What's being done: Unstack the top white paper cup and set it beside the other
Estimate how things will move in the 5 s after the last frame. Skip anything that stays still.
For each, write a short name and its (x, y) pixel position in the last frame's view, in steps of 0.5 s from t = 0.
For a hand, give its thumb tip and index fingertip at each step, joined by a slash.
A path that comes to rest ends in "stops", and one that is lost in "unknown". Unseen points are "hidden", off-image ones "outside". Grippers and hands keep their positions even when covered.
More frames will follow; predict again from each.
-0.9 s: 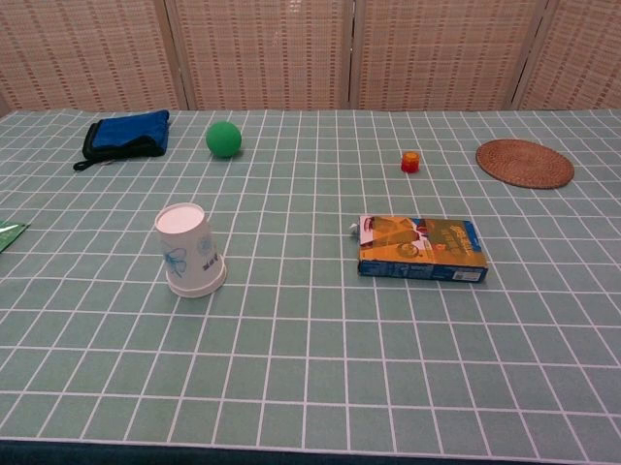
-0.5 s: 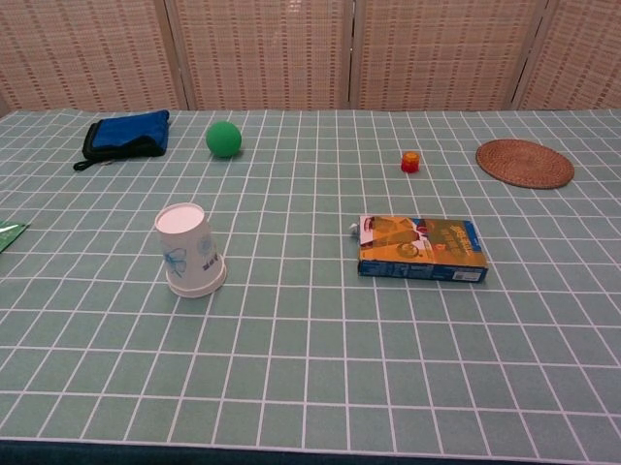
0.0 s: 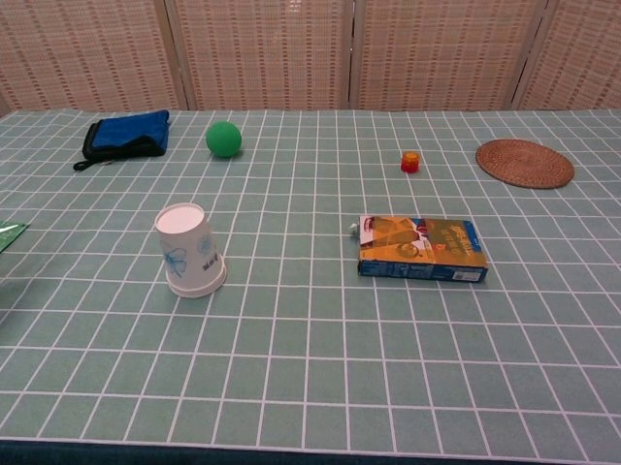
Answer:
white paper cup with blue flowers: (189, 246) (189, 246) (189, 246) (189, 246) (189, 246) (187, 249) (193, 249) (196, 242) (190, 223) (185, 198) (164, 168)
five-fingered robot hand: outside (28, 214)/(85, 152) (110, 227)/(159, 175) (148, 237)/(195, 187) (162, 245)/(208, 195) (162, 244)/(203, 211) (169, 241)/(208, 211) (174, 232)/(212, 203) (168, 212)/(207, 183) (164, 186)/(204, 158) (142, 153)/(184, 123)

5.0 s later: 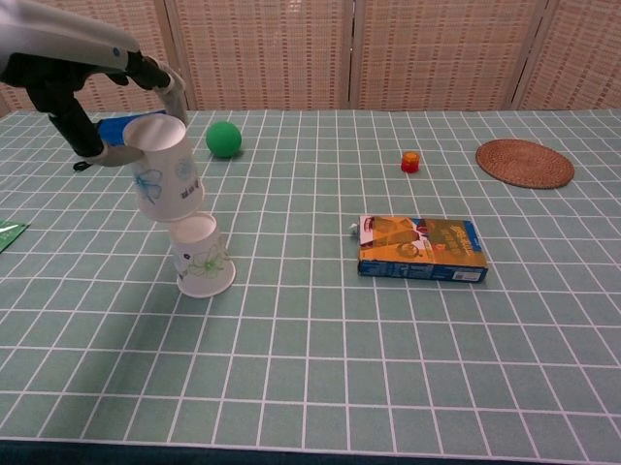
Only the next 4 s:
white paper cup with blue flowers: (164, 168) (103, 166) (74, 195) (94, 232) (111, 246) (121, 254) (128, 256) stops
five-fingered robot hand: (142, 153)/(184, 123) (72, 151)/(119, 121) (40, 183)/(87, 152) (62, 222)/(103, 191) (80, 236)/(119, 206) (92, 246)/(129, 215) (93, 246)/(135, 194) (4, 200)/(57, 127) outside

